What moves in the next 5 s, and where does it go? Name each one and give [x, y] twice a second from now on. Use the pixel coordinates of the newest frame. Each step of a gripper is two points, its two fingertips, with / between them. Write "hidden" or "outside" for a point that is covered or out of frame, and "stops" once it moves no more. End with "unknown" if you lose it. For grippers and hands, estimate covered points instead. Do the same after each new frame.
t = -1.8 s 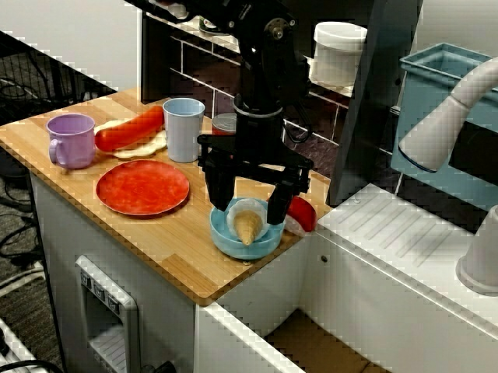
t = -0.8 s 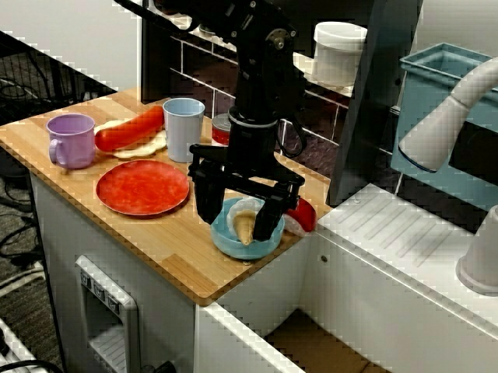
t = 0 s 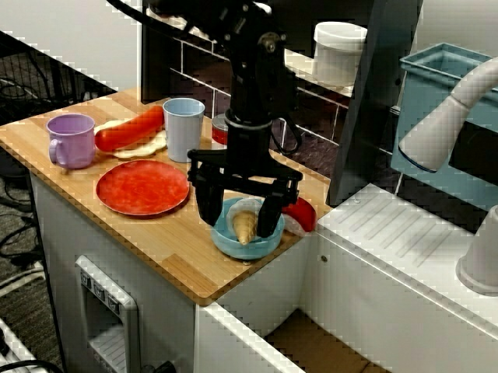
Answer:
toy ice cream cone: [246, 220] [252, 219] [258, 217] [254, 210] [242, 186] [238, 156] [223, 136] [206, 125] [187, 113] [168, 103] [152, 114]
light blue bowl: [247, 229] [252, 227] [256, 225] [258, 222] [254, 219] stops
black robot gripper: [212, 224]/[264, 236] [221, 223]/[271, 234] [230, 222]/[278, 232] [229, 213]/[275, 223] [216, 188]/[263, 196] [211, 158]/[258, 164] [198, 138]/[243, 143] [180, 125]/[224, 130] [158, 111]/[202, 116] [142, 103]/[184, 106] [126, 114]/[167, 119]

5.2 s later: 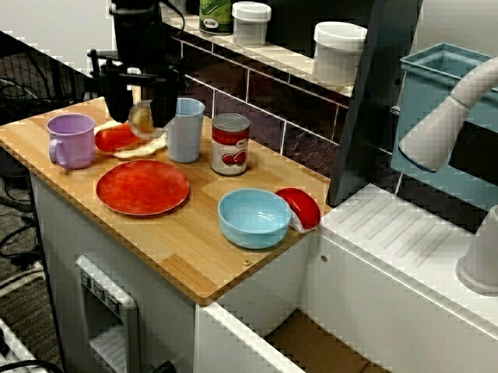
toy ice cream cone: [146, 120] [150, 146] [149, 159] [147, 172] [149, 180] [157, 180] stops
black robot gripper: [120, 121]/[160, 127] [126, 149]/[165, 156] [123, 161]/[166, 168] [121, 172]/[166, 181] [126, 169]/[173, 177] [141, 145]/[190, 146] [144, 142]/[193, 141] stops

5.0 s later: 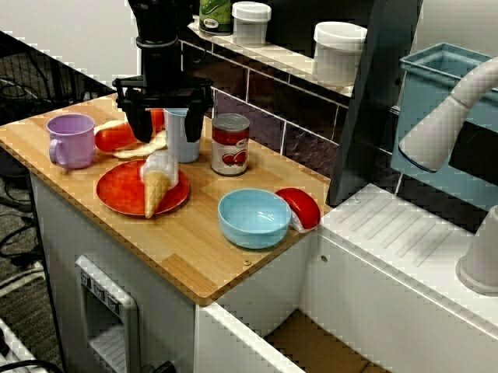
black robot gripper: [145, 142]/[193, 141] [145, 142]/[193, 141] [145, 142]/[193, 141] [145, 142]/[193, 141] [146, 143]/[194, 142] [150, 144]/[197, 143] [171, 142]/[220, 143] [197, 141]/[248, 142] [223, 139]/[276, 141] [220, 146]/[274, 149] [209, 162]/[261, 167]

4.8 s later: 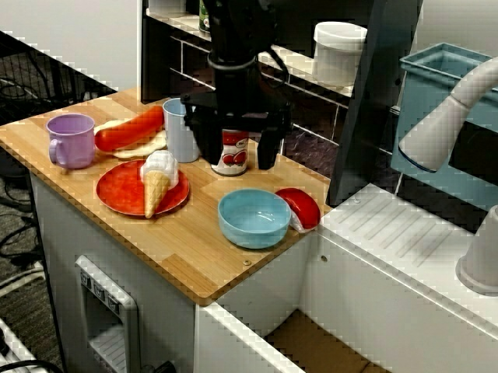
black robot gripper: [213, 163]/[265, 169] [203, 160]/[255, 165] [197, 159]/[248, 162] [197, 159]/[248, 162] [197, 159]/[248, 162] [194, 173]/[247, 178] [194, 182]/[247, 190] [199, 186]/[250, 194] [204, 189]/[253, 199] [207, 192]/[256, 202] [201, 202]/[248, 213]

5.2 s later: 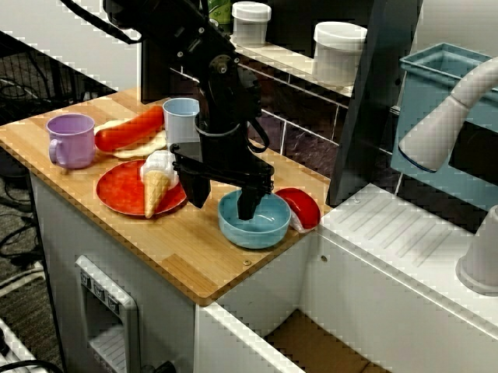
light blue bowl: [254, 218] [254, 218] [253, 218] [252, 218] [236, 191] [216, 158] [186, 124] [215, 108] [238, 103] [236, 90] [238, 94]
black robot gripper: [198, 207]/[245, 218] [199, 213]/[243, 225] [205, 214]/[234, 222] [211, 214]/[226, 218] [197, 190]/[209, 192] [178, 159]/[190, 161] [148, 129]/[161, 128] [176, 116]/[189, 113] [202, 110]/[213, 106] [200, 97]/[212, 93] [203, 101]/[215, 98]

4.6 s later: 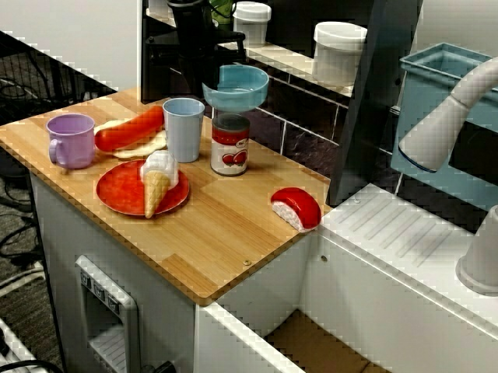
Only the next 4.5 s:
light blue bowl: [235, 88] [239, 96] [242, 102] [241, 104] [241, 112] stops
black robot gripper: [200, 95]/[212, 91] [203, 103]/[216, 99] [205, 109]/[218, 105] [205, 111]/[217, 108] [203, 113]/[219, 111] [187, 117]/[230, 117] [183, 116]/[229, 115] [180, 110]/[227, 107] [175, 100]/[222, 95] [168, 88]/[215, 81]

